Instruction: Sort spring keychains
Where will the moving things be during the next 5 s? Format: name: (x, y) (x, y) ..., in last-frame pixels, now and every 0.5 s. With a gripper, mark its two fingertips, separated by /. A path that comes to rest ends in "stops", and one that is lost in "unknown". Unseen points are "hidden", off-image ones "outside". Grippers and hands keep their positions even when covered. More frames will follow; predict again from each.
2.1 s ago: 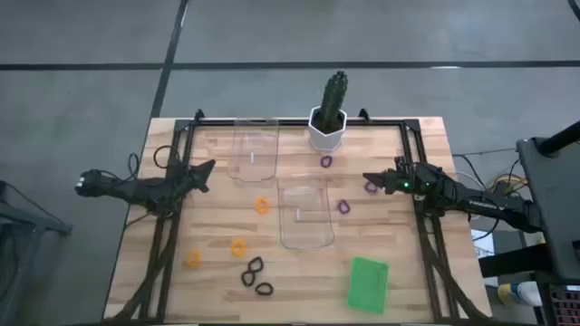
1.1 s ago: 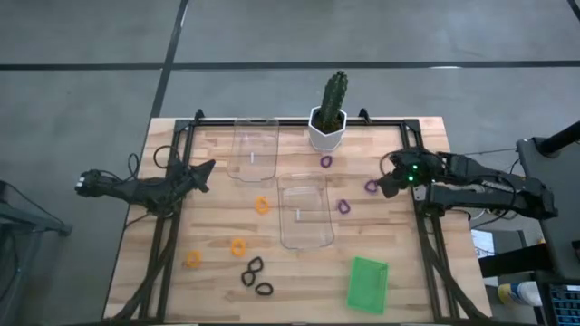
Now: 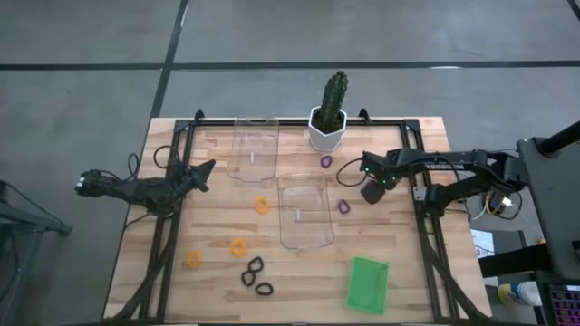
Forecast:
purple spring keychain: hidden (369, 190) (362, 206) hidden hidden (363, 205) hidden hidden hidden (364, 295) (364, 295)
robot's left gripper: (216, 163)/(216, 163) (216, 163)/(216, 163) (216, 163)/(216, 163) (215, 162)/(215, 162) (215, 162)/(215, 162) (214, 161)/(214, 161) (214, 161)/(214, 161) (214, 161)/(214, 161) (214, 160)/(214, 160) (219, 165)/(220, 166) (227, 179)/(228, 182)
robot's right gripper: (377, 191)/(382, 186) (373, 192)/(377, 188) (373, 190)/(373, 190) (366, 201)/(369, 199) (365, 205)/(371, 201) (366, 200)/(366, 200) (369, 210)/(369, 210) (374, 245)/(374, 245) (373, 272)/(373, 272) (365, 284)/(368, 275) (356, 264)/(359, 252)

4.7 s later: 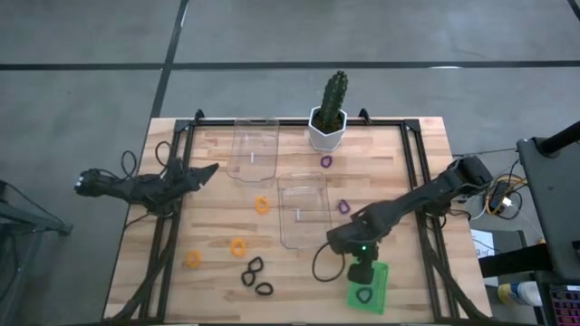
orange spring keychain: (238, 247) (238, 247) (238, 247) (238, 247) (238, 247) (242, 244) hidden (242, 152) (244, 155) stops
robot's left gripper: (220, 166)/(221, 167) (229, 196)/(232, 200) (234, 224)/(237, 231) (235, 235)/(237, 242) (236, 237)/(237, 244) (238, 236)/(238, 237) (242, 199)/(242, 199) (234, 145)/(235, 145) (240, 147)/(243, 149) (242, 139)/(247, 142) (249, 131)/(254, 135)
robot's right gripper: (363, 281)/(367, 269) (351, 253)/(355, 241) (347, 237)/(352, 226) (347, 237)/(352, 225) (347, 236)/(351, 224) (345, 233)/(350, 221) (344, 230)/(349, 219) (341, 230)/(348, 219) (342, 216)/(351, 208) (343, 205)/(352, 199) (344, 209)/(352, 203)

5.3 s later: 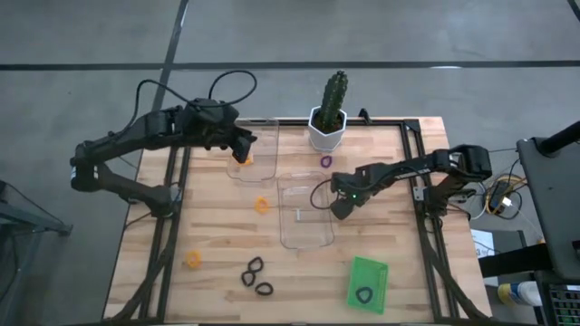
robot's left gripper: (251, 132)/(256, 137) (252, 134)/(257, 138) (254, 141)/(258, 146) (255, 162)/(259, 167) (253, 180)/(256, 185) (245, 227)/(247, 234) (245, 257)/(248, 264) (247, 272)/(249, 279) (247, 272)/(248, 274) (248, 264)/(248, 264) (273, 211)/(273, 211)
robot's right gripper: (344, 210)/(351, 205) (351, 206)/(351, 206) (362, 231)/(362, 231) (376, 280)/(376, 280) (376, 284)/(379, 277) (365, 249)/(370, 238) (358, 232)/(363, 221) stops

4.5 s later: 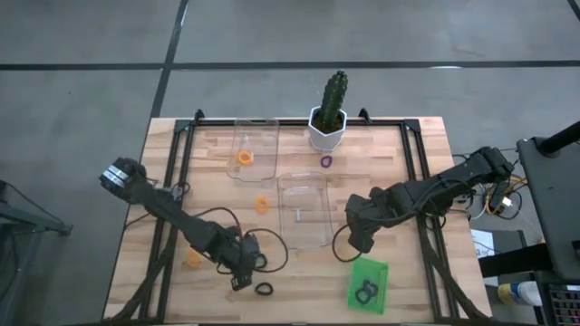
black spring keychain: hidden hidden hidden hidden hidden (304, 205) (304, 206) (304, 206) (305, 217) stops
clear plastic tray: (305, 211) (305, 211) (305, 211) (305, 211) (305, 211) (305, 211) (304, 214) (304, 214) (304, 225) stops
robot's left gripper: (248, 264)/(248, 264) (273, 211)/(273, 211) (291, 191)/(291, 191) (300, 193)/(302, 198) (294, 168)/(297, 175) (281, 150)/(285, 157) (278, 151)/(282, 158) stops
robot's right gripper: (356, 229)/(361, 219) (355, 229)/(361, 219) (350, 214)/(358, 205) (342, 175)/(352, 170) (333, 162)/(342, 161) (328, 165)/(335, 165) (326, 168)/(333, 167) (327, 164)/(332, 163) (331, 173)/(333, 170) (333, 172)/(332, 169) (329, 171)/(328, 167)

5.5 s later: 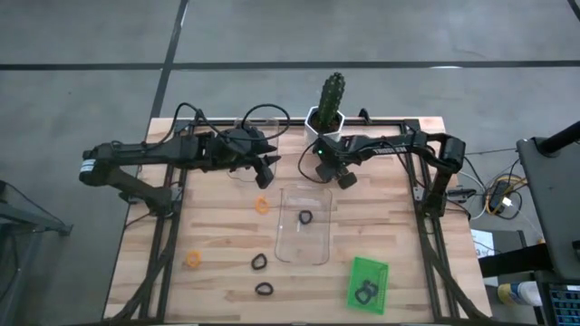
robot's right gripper: (330, 172)/(325, 164) (328, 171)/(324, 163) (329, 171)/(325, 163) (329, 170)/(327, 164) (334, 168)/(333, 165) (328, 162)/(328, 162) (331, 163)/(331, 163) (332, 163)/(332, 163) (338, 169)/(338, 169) (330, 160)/(330, 160) (333, 163)/(333, 163)

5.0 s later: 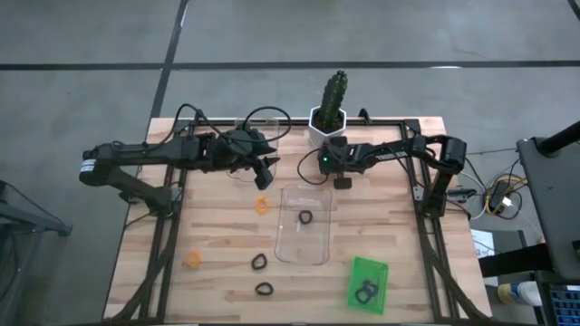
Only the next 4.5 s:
robot's left gripper: (275, 150)/(279, 157) (275, 150)/(279, 157) (275, 150)/(279, 157) (275, 150)/(279, 157) (275, 150)/(279, 157) (275, 150)/(279, 157) (275, 151)/(279, 158) (275, 151)/(279, 158) (271, 171)/(274, 177) (256, 208)/(259, 214)
robot's right gripper: (333, 163)/(333, 163) (339, 174)/(339, 174) (341, 182)/(341, 180) (342, 182)/(340, 175) (344, 180)/(342, 175) (350, 178)/(350, 178) (360, 203)/(360, 203) (371, 266)/(371, 265) (375, 284)/(375, 284) (373, 283)/(372, 279)

